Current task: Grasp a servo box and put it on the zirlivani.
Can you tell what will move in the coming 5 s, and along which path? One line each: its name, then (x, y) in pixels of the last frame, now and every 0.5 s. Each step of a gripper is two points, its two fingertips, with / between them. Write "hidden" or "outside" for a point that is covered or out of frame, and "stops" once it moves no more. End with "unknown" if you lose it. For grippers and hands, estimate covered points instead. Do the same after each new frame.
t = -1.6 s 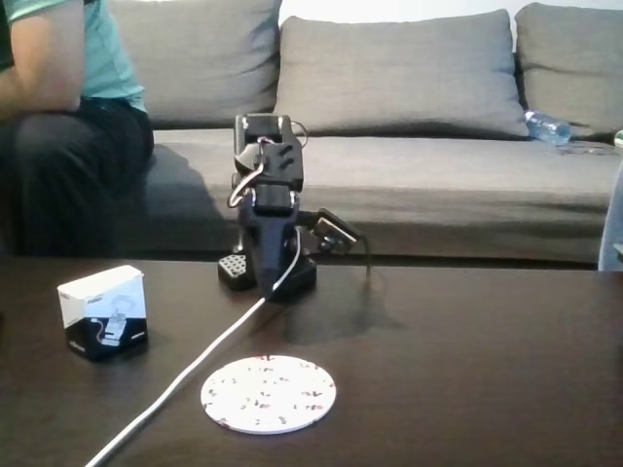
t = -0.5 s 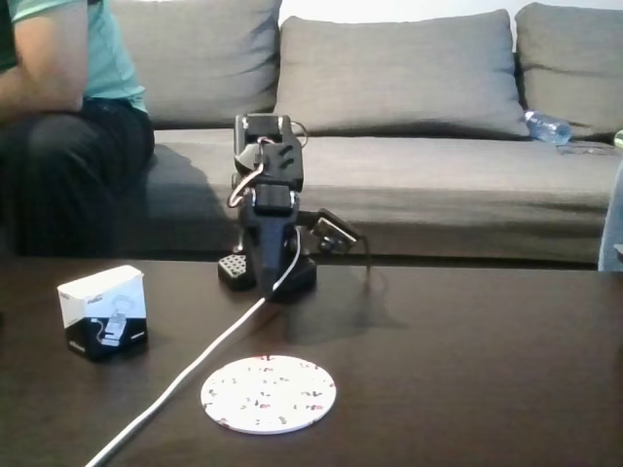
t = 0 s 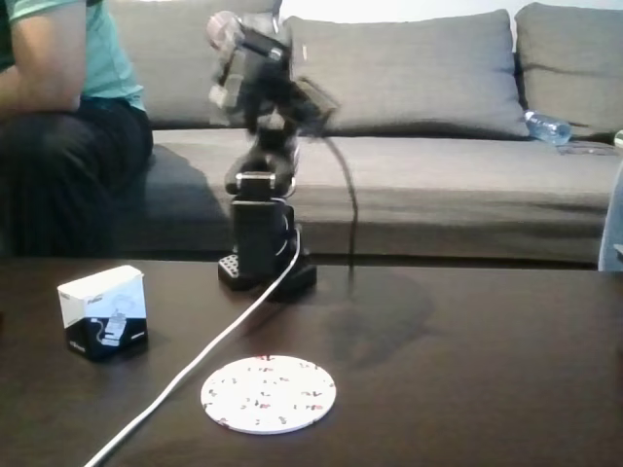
white and black servo box: (103, 313) (103, 313) (103, 313) (103, 313) (103, 313) (105, 314) (106, 313) (105, 293) (138, 241) (211, 225) (253, 251)
gripper: (222, 128)/(227, 116) (129, 195)/(138, 198) (76, 231)/(108, 239) (85, 244)/(139, 250) (87, 281)/(140, 288) (95, 291)/(149, 298) (97, 307)/(143, 314) (97, 308)/(120, 311) (115, 228)/(136, 232) (241, 209)/(261, 209) (248, 284)/(258, 290)

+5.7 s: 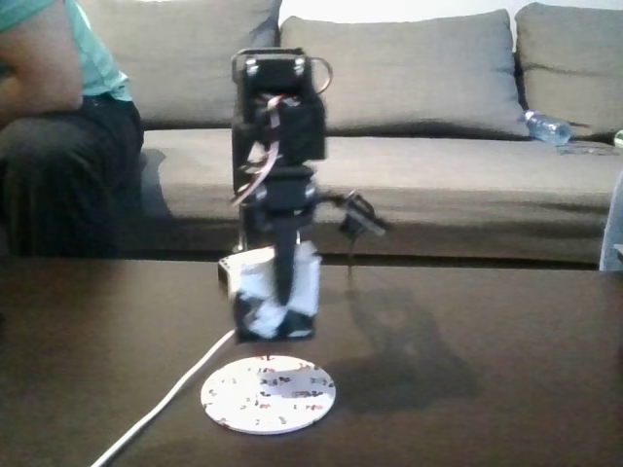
white and black servo box: (274, 293) (265, 315) (256, 337) (249, 354) stops
gripper: (274, 296)/(279, 305) (259, 326)/(260, 341) (260, 327)/(261, 350) (260, 316)/(266, 347) (271, 222)/(280, 222) (253, 264)/(253, 264) (274, 302)/(275, 302) (278, 296)/(278, 296) stops

